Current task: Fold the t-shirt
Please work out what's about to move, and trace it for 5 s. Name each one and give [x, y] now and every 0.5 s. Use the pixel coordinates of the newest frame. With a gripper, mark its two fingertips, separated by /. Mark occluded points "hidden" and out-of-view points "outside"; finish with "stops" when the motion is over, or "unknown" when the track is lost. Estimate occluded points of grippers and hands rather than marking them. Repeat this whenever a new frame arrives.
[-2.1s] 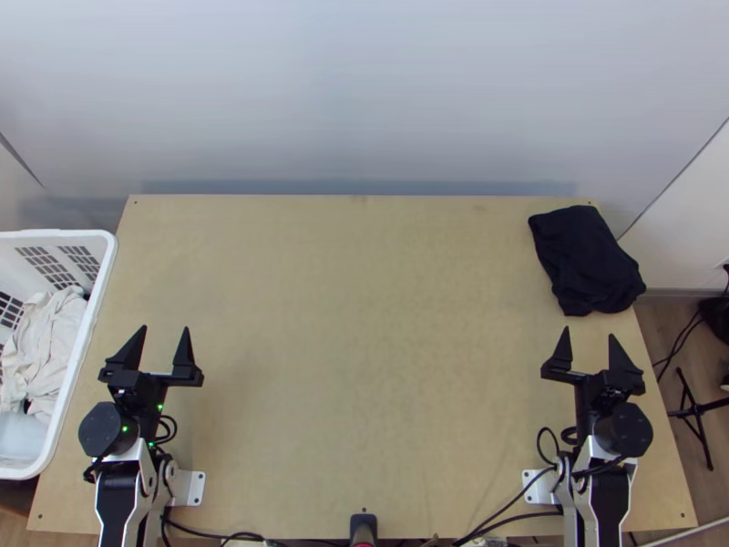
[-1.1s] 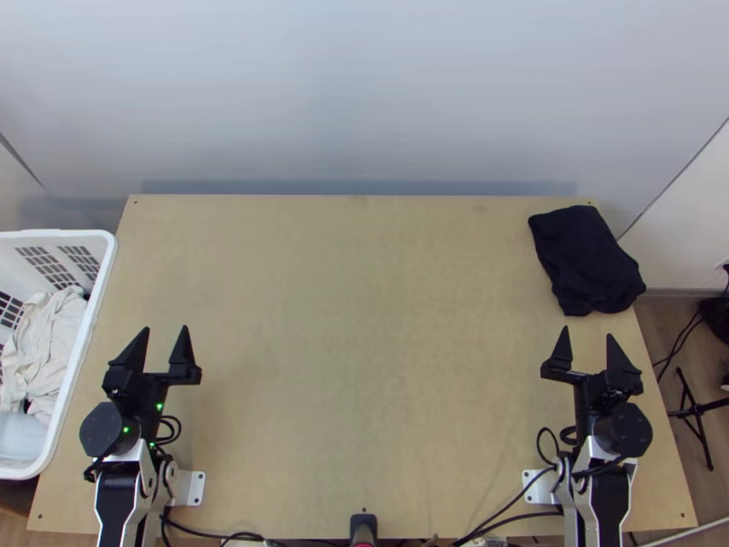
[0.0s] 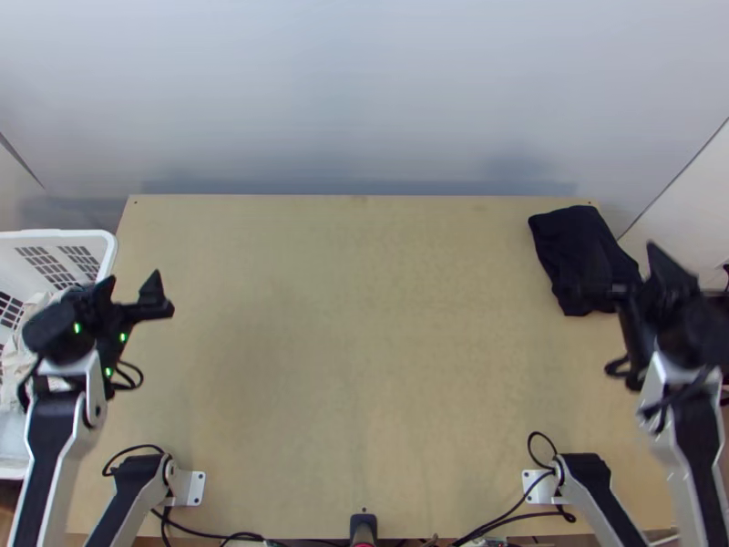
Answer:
white printed t-shirt: [41, 351] [41, 351] [41, 351] [41, 351] [41, 351] [41, 351] [39, 337] [37, 324] [35, 310] [30, 277] [59, 255]
robot's left gripper: [115, 278]/[161, 273] [112, 234]/[159, 231] [53, 222]/[101, 213] outside/[5, 239] outside/[7, 281] [2, 307]/[39, 298] [37, 315]/[71, 308] [44, 304]/[44, 304] outside outside outside
robot's right gripper: [593, 238]/[652, 244] [513, 192]/[566, 188] [468, 207]/[516, 198] [460, 242]/[505, 231] [457, 251]/[501, 238] [456, 256]/[500, 242] [458, 260]/[501, 246] [461, 260]/[504, 246] [462, 262]/[504, 248] [462, 261]/[505, 247] [465, 270]/[508, 257]

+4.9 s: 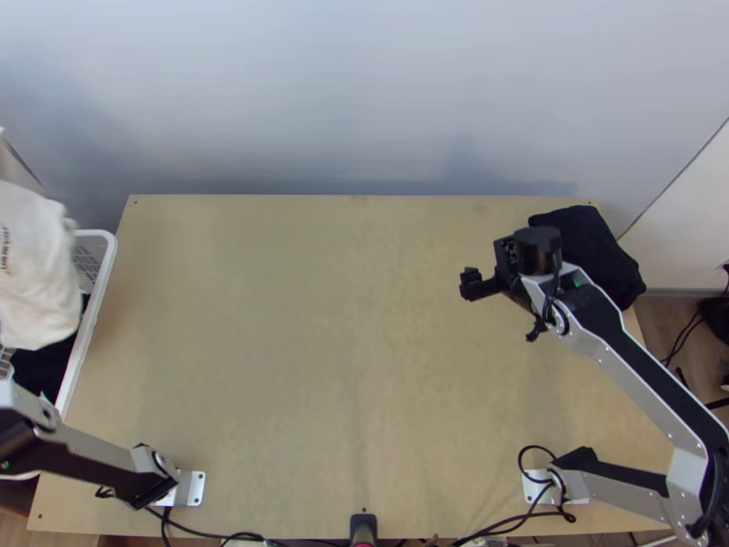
white printed t-shirt: [30, 264] [174, 219] [278, 255] [382, 291] [371, 280] [331, 257] [314, 247] stops
robot's left gripper: outside [78, 109]/[78, 109] [280, 161]/[280, 161] [399, 196]/[399, 196] [365, 170]/[365, 170] [211, 172]/[241, 181] [183, 212]/[225, 217] [140, 269]/[186, 274] [108, 311]/[159, 314] [100, 332]/[151, 331] [88, 343]/[140, 339]
robot's right gripper: [464, 267]/[507, 253] [484, 282]/[528, 273] [501, 295]/[546, 289] [508, 303]/[552, 300] [510, 308]/[554, 307] [506, 311]/[549, 311] [480, 329]/[520, 324] [427, 340]/[462, 326] [383, 328]/[415, 309] [359, 327]/[388, 308] [354, 302]/[360, 299]

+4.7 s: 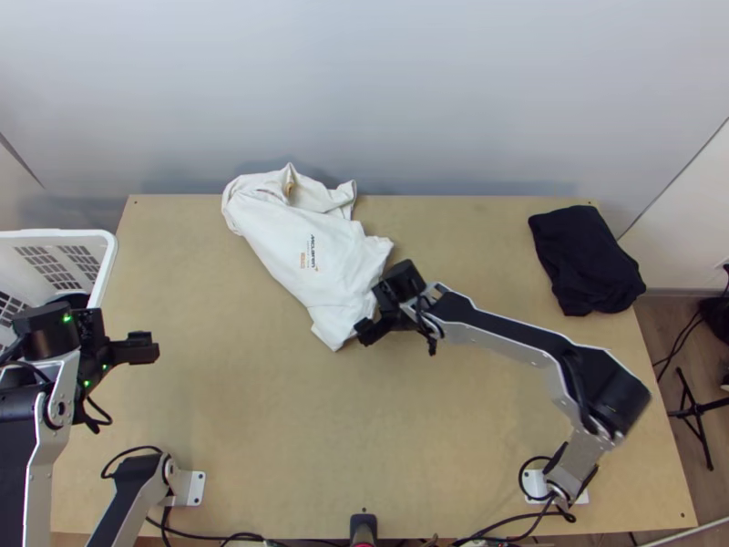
white printed t-shirt: [314, 247] [316, 251] [318, 255] [320, 257] [318, 255] [318, 255] [318, 255] [318, 255] [320, 254] [347, 236] [382, 233]
robot's left gripper: [93, 336]/[145, 333] [87, 344]/[138, 340] [85, 344]/[137, 343] [81, 344]/[133, 344] [90, 349]/[140, 349] [108, 356]/[156, 357] [110, 349]/[158, 350] [109, 350]/[158, 351] [105, 347]/[155, 348] [145, 322]/[191, 330] [239, 277]/[278, 299]
robot's right gripper: [353, 326]/[380, 308] [358, 293]/[360, 292] [374, 317]/[375, 316] [360, 252]/[367, 248] [373, 244]/[407, 238] [374, 299]/[409, 289] [358, 315]/[392, 305] [344, 311]/[359, 305] [365, 283]/[365, 283] [408, 166]/[409, 166] [474, 113]/[474, 113]

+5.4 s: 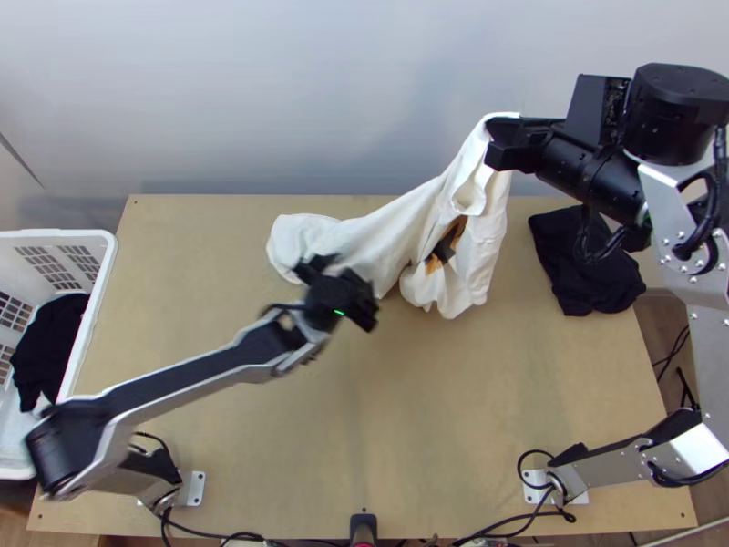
white printed t-shirt: [410, 235] [420, 233] [429, 232] [439, 230] [366, 238] [400, 301] [409, 316] stops
robot's left gripper: [336, 250]/[369, 279] [371, 279]/[396, 307] [375, 266]/[384, 275] [354, 203]/[354, 203] [231, 171]/[231, 171] [296, 327]/[296, 327] [315, 340]/[315, 340] [251, 287]/[268, 280] [242, 310]/[261, 298] [261, 347]/[284, 333] [287, 348]/[313, 336]
robot's right gripper: [487, 114]/[487, 114] [499, 111]/[499, 111] [509, 108]/[509, 108] [514, 106]/[514, 106] [521, 109]/[521, 109] [531, 112]/[531, 112] [518, 125]/[519, 125] [500, 135]/[501, 135] [495, 139]/[496, 139] [492, 144]/[492, 144] [496, 147]/[496, 147]

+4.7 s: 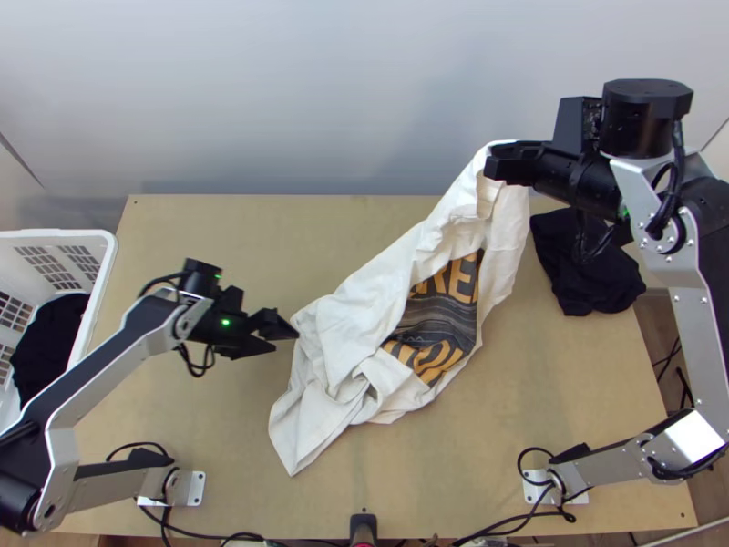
white printed t-shirt: [403, 315] [404, 316] [404, 316] [403, 315] [396, 311] [382, 287] [380, 245] [363, 280] [355, 300] [361, 299] [364, 302]
robot's left gripper: [274, 350]/[299, 337] [293, 347]/[319, 337] [304, 346]/[329, 337] [311, 335]/[311, 335] [269, 286]/[269, 286] [202, 232]/[202, 232] [102, 152]/[102, 152] [20, 127]/[20, 127] outside outside outside
robot's right gripper: [492, 145]/[492, 145] [497, 148]/[498, 148] [497, 150]/[497, 150] [496, 152]/[496, 152] [510, 146]/[511, 146] [547, 136]/[547, 136] [672, 57]/[672, 57] outside outside outside outside

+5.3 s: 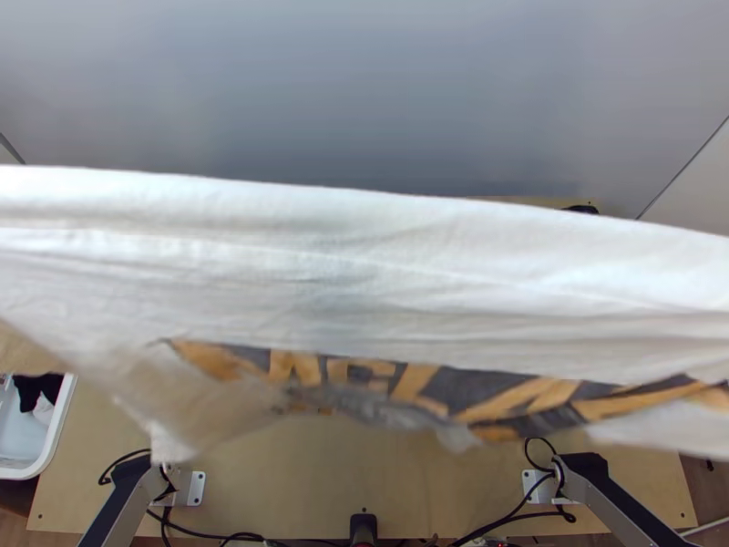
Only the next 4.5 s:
white printed t-shirt: [364, 307] [364, 382] [361, 341] [359, 307] [362, 305] [360, 277] [360, 291] [360, 309] [360, 315] [360, 317]
robot's left gripper: outside outside [45, 201]/[45, 201] [168, 205]/[168, 205] [211, 184]/[211, 184] [207, 143]/[207, 143] [213, 193]/[213, 193] [213, 243]/[213, 243] [201, 270]/[233, 270] [181, 312]/[214, 319]
robot's right gripper: outside outside [669, 188]/[669, 188] [537, 178]/[537, 178] [519, 147]/[519, 147] [520, 120]/[520, 120] [505, 163]/[505, 163] [488, 250]/[488, 250] [458, 292]/[492, 288] [442, 343]/[476, 332]

